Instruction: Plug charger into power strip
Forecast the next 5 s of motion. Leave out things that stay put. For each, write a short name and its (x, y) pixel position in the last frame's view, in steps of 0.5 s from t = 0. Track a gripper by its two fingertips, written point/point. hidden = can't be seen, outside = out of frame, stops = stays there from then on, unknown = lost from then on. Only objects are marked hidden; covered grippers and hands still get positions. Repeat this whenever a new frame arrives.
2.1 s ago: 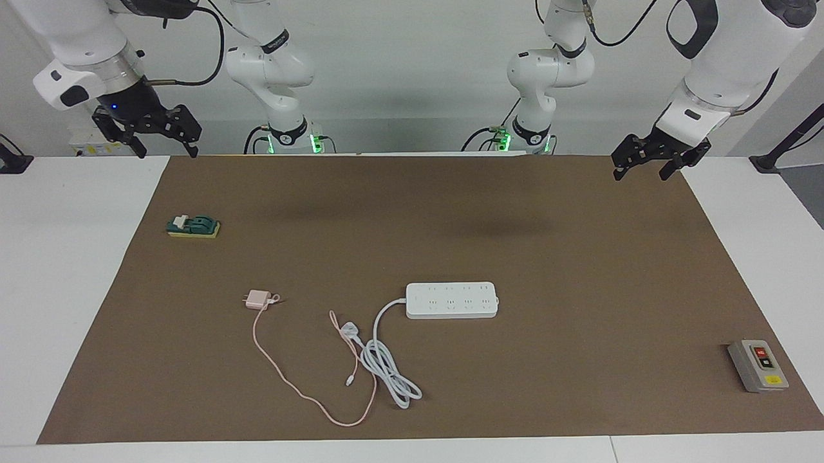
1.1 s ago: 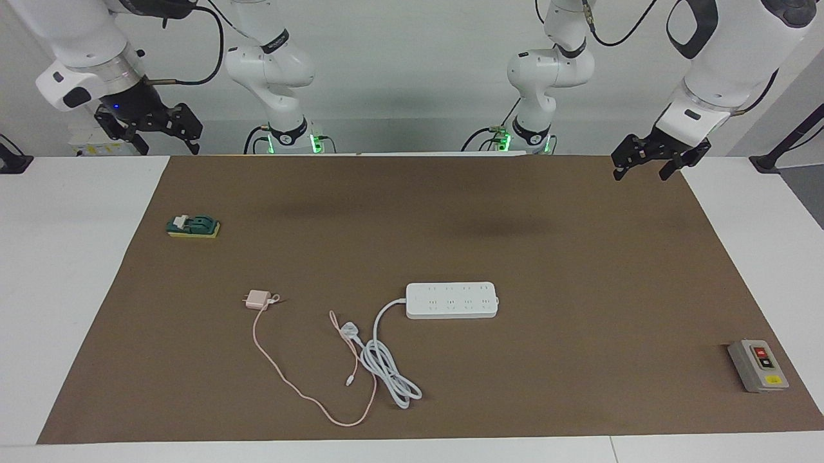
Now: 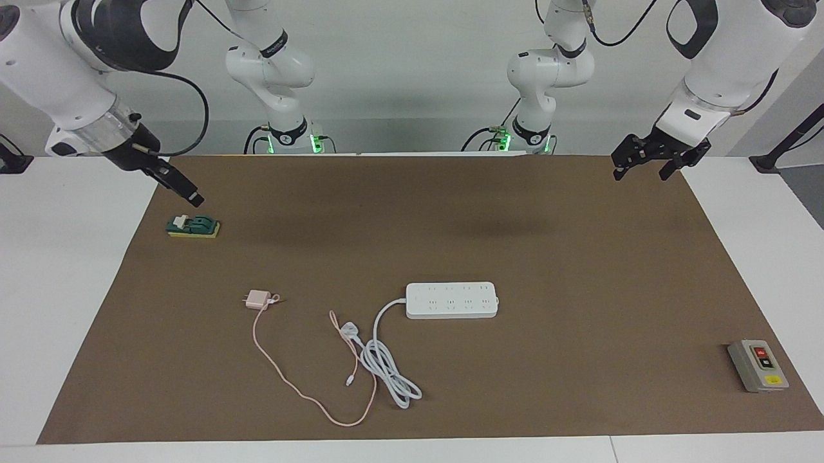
robot's left gripper: (619, 176)/(662, 175) (619, 176)/(662, 175) (619, 176)/(662, 175) (619, 176)/(662, 175) (620, 175)/(663, 174) (606, 169)/(647, 171) (554, 165)/(584, 176) (513, 164)/(521, 188) (481, 177)/(482, 203) (462, 200)/(458, 226) (458, 201)/(454, 227)
robot's right gripper: (173, 187)/(199, 203) (194, 229)/(202, 255) (216, 253)/(212, 286) (237, 266)/(232, 300) (247, 272)/(240, 306) (253, 280)/(245, 313) (268, 288)/(260, 320) (266, 287)/(259, 318) (262, 287)/(255, 318) (265, 292)/(261, 310) (265, 293)/(261, 309)

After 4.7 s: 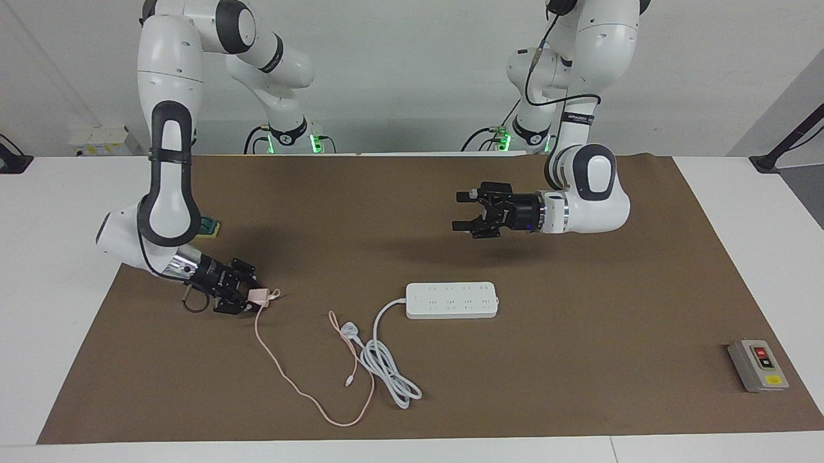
pink charger with cable: (259, 296) (266, 297) (287, 296) (324, 279) (361, 256) (396, 237) (416, 227) (424, 219) stops
robot's left gripper: (459, 199)/(455, 225) (458, 208)/(455, 234) (459, 210)/(455, 235) (449, 207)/(444, 231) (449, 208)/(444, 231) (449, 208)/(444, 231) (446, 206)/(441, 230) (447, 210)/(443, 232) (444, 210)/(441, 233) (439, 208)/(436, 231) (429, 203)/(427, 227)
robot's right gripper: (265, 293)/(261, 309) (272, 293)/(268, 310) (293, 291)/(289, 309) (329, 274)/(327, 293) (365, 253)/(366, 271) (399, 232)/(403, 249) (420, 225)/(424, 242) (425, 215)/(428, 232) stops

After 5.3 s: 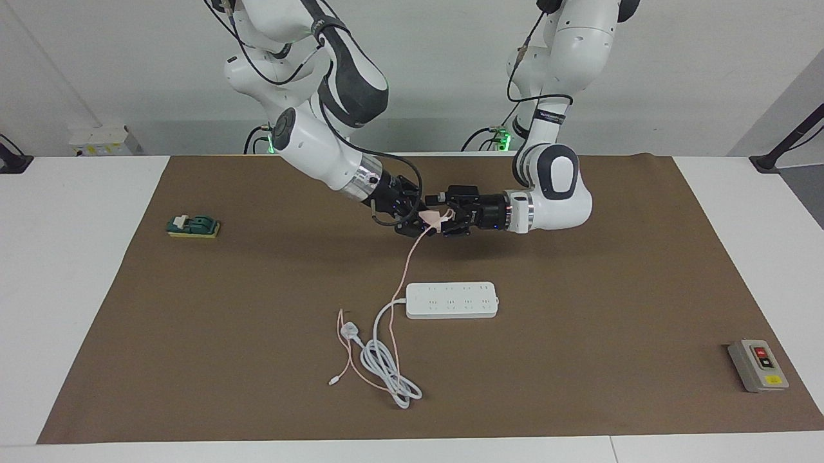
pink charger with cable: (430, 219) (430, 220) (430, 220) (430, 221) (430, 223) (430, 223) (439, 230) (469, 217) (518, 199) (556, 187) (584, 186)
robot's left gripper: (428, 203)/(426, 227) (431, 206)/(429, 230) (429, 209)/(428, 229) (423, 215)/(423, 224) (423, 216)/(423, 224) (423, 215)/(422, 223) (430, 224)/(431, 232) (455, 212)/(459, 219) (509, 193)/(517, 197) (545, 183)/(556, 184) (576, 184)/(588, 184)
robot's right gripper: (430, 215)/(433, 232) (429, 216)/(432, 233) (429, 216)/(432, 233) (429, 216)/(432, 233) (429, 216)/(432, 233) (425, 207)/(429, 238) (418, 211)/(420, 243) (374, 220)/(373, 253) (322, 227)/(320, 259) (282, 233)/(286, 262) (241, 240)/(261, 258)

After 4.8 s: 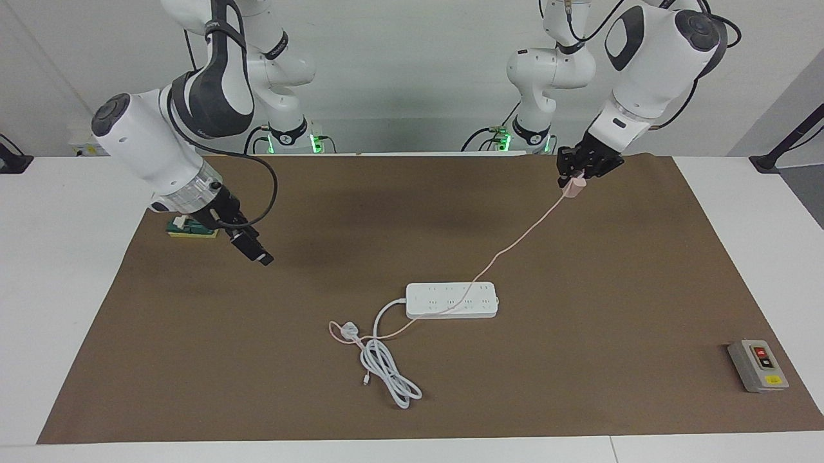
pink charger with cable: (574, 186) (606, 186) (644, 185) (722, 165) (741, 163) (674, 183) (591, 203) (530, 240) (508, 264) (503, 273) (497, 274)
robot's left gripper: (564, 184)/(576, 184) (595, 185)/(608, 184) (627, 184)/(640, 184) (705, 169)/(718, 168) (741, 154)/(755, 152) (661, 187)/(667, 180) (589, 209)/(587, 199) (521, 252)/(518, 241) (505, 272)/(503, 261) (503, 280)/(501, 269) (493, 280)/(491, 270)
robot's right gripper: (255, 239)/(269, 261) (196, 237)/(231, 243) (163, 194)/(208, 193) (150, 159)/(197, 158) (145, 153)/(192, 153) stops

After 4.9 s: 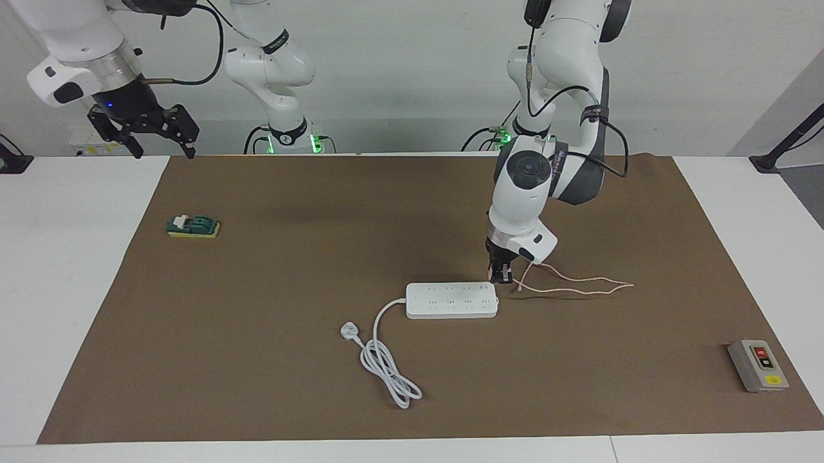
robot's left gripper: (496, 281)/(494, 270) (491, 282)/(488, 272) (487, 283)/(484, 272) (486, 283)/(484, 273) (484, 289)/(482, 278) stops

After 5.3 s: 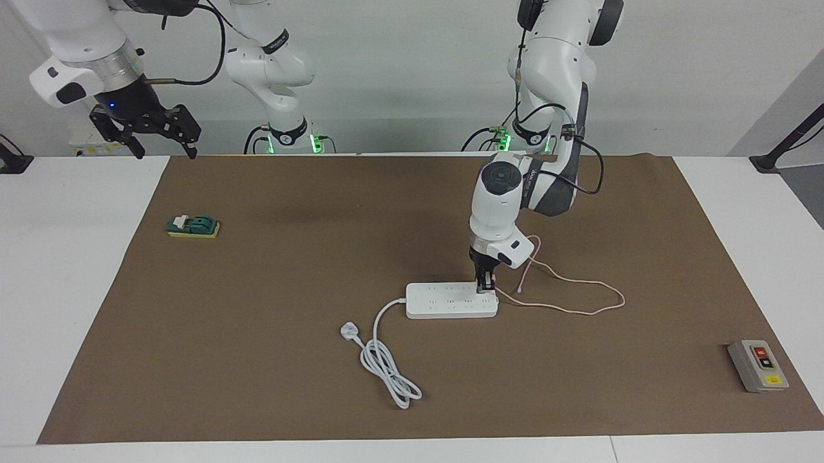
robot's left gripper: (482, 290)/(480, 280) (492, 285)/(488, 262) (495, 282)/(489, 251) (511, 273)/(510, 242) (563, 254)/(575, 224) (636, 220)/(663, 199) (646, 184)/(684, 173) (632, 171)/(672, 163) (613, 169)/(654, 166) stops

